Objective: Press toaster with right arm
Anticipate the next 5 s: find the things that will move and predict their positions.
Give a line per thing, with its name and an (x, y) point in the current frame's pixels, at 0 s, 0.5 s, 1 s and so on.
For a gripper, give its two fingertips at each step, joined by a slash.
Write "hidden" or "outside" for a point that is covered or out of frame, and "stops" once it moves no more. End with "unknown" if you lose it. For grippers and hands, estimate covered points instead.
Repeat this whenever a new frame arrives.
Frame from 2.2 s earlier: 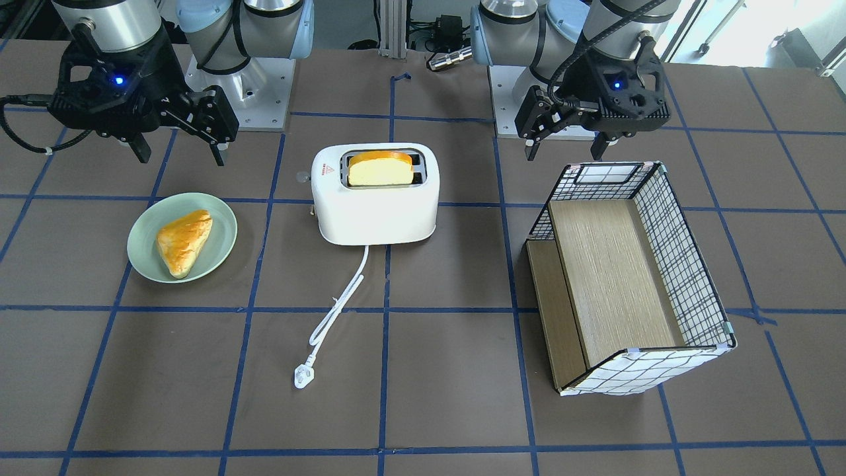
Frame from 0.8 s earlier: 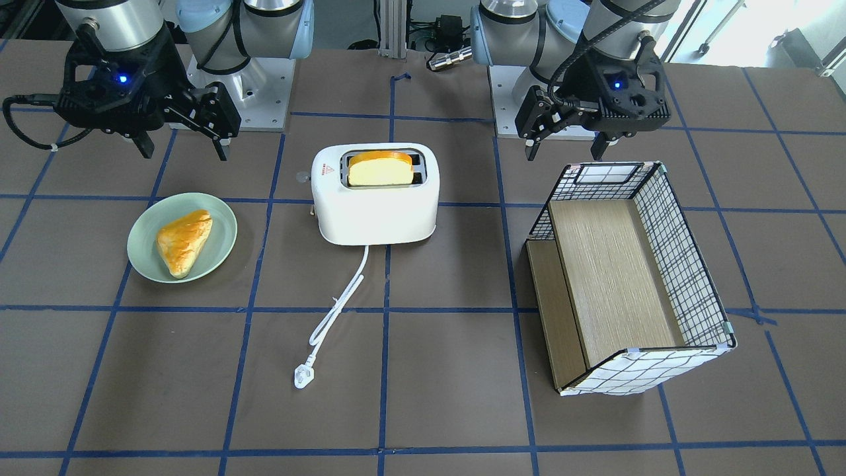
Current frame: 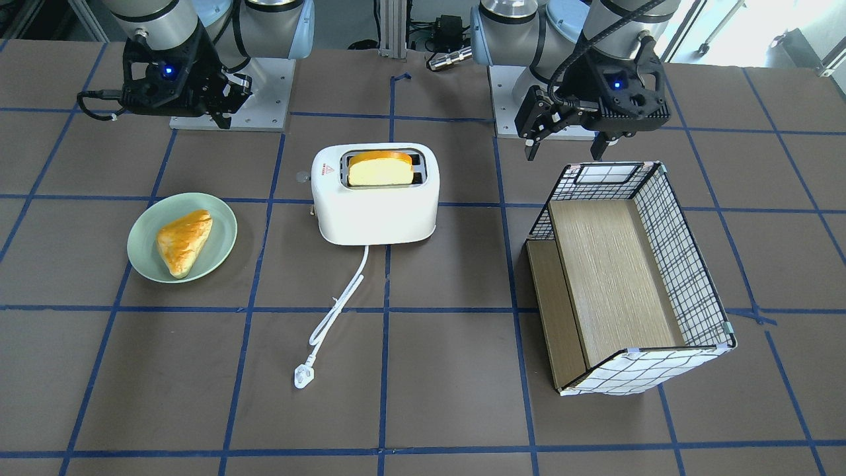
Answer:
robot's right gripper: (230, 124)/(221, 123) (251, 135)/(250, 135) (269, 164)/(268, 164) (289, 167)/(289, 167) (294, 165)/(294, 165) (299, 168)/(299, 168) (300, 170)/(300, 170) (301, 172)/(301, 172) (304, 173)/(303, 173) stops

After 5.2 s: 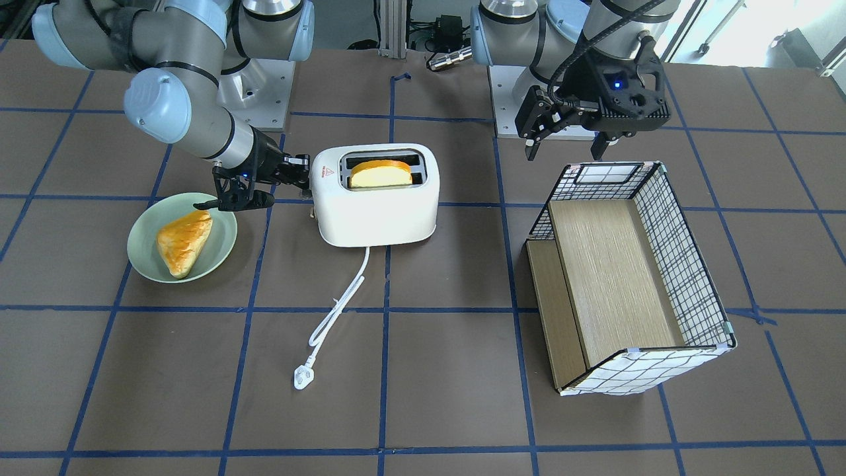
robot's right gripper: (306, 183)/(306, 183) (306, 190)/(306, 191) (307, 194)/(306, 194) (298, 197)/(298, 197) (273, 196)/(272, 196) (244, 194)/(227, 193) (233, 172)/(170, 175) (221, 150)/(150, 156) (223, 143)/(150, 146) (224, 159)/(151, 166) (203, 166)/(130, 167)

